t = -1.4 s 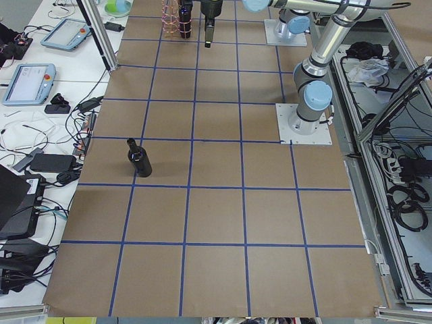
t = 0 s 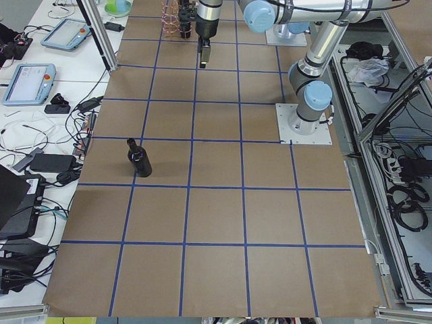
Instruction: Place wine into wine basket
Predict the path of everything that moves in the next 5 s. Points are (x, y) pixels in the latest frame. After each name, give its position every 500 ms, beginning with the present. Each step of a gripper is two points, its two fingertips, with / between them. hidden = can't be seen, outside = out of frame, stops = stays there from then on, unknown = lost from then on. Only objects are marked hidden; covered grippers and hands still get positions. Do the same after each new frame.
robot's left gripper: (203, 67)/(201, 53) (195, 95)/(194, 81) (182, 128)/(184, 112) (160, 145)/(167, 129) (149, 152)/(158, 136) (139, 150)/(149, 133) (133, 152)/(144, 136) (130, 154)/(142, 137) (126, 151)/(139, 135) (125, 153)/(137, 138) (126, 154)/(136, 140)

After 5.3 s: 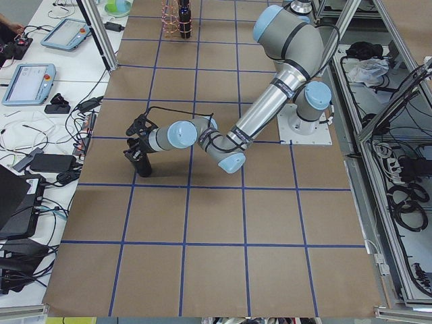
dark wine bottle: (140, 159) (139, 160) (139, 160) (143, 156) (151, 146) (161, 130) (172, 108) (181, 97) (188, 86) (196, 77) (196, 77)
robot's left gripper: (126, 153)/(136, 141) (126, 151)/(135, 141) (129, 150)/(134, 143) (130, 149)/(135, 143) (134, 138)/(139, 132) (149, 116)/(154, 112) (162, 94)/(167, 91) (173, 70)/(178, 67) (186, 63)/(192, 60) stops

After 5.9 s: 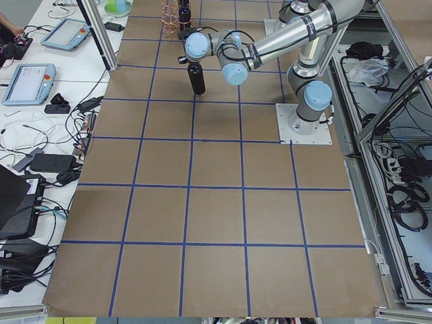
robot's left gripper: (190, 61)/(196, 59) (190, 62)/(196, 60) (190, 64)/(196, 62) (189, 63)/(195, 61) (188, 62)/(194, 60) (189, 62)/(195, 60) (187, 64)/(199, 58) (187, 65)/(199, 56) (190, 68)/(203, 55) (192, 67)/(202, 50) (197, 69)/(204, 51)

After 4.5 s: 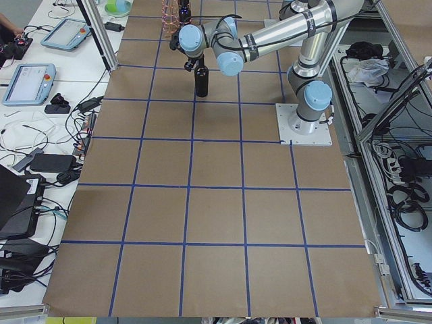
robot's left gripper: (192, 67)/(202, 50) (197, 69)/(204, 51) (209, 59)/(211, 42) (208, 68)/(208, 52) (205, 82)/(202, 65) (205, 85)/(202, 68) (205, 85)/(202, 69) (205, 85)/(202, 69) (205, 86)/(202, 70) stops
robot's right gripper: outside outside outside (202, 5)/outside (202, 25)/(202, 14) (206, 38)/(206, 28) (205, 46)/(206, 36) (198, 56)/(200, 47) (198, 63)/(199, 53) (198, 65)/(199, 56) (198, 65)/(198, 58)

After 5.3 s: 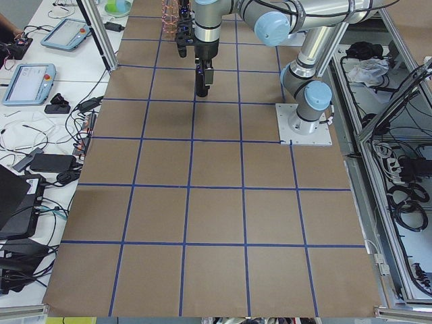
robot's right gripper: (198, 64)/(198, 61) (198, 62)/(198, 62) (197, 63)/(197, 59) (199, 64)/(199, 57) (201, 65)/(201, 59) (201, 65)/(201, 62) (202, 57)/(202, 53) (207, 28)/(206, 25) (206, 16)/(206, 12) outside outside

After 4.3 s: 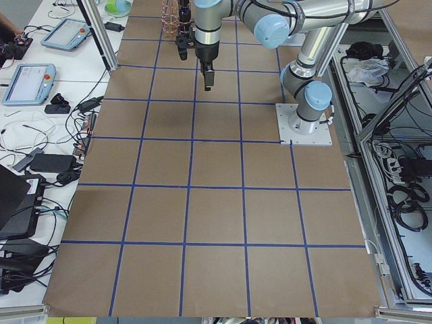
robot's left gripper: (207, 90)/(204, 74) (208, 90)/(204, 73) (207, 74)/(204, 59) (207, 49)/(208, 35) (201, 42)/(203, 29) (198, 42)/(201, 29) (199, 45)/(202, 33) stops

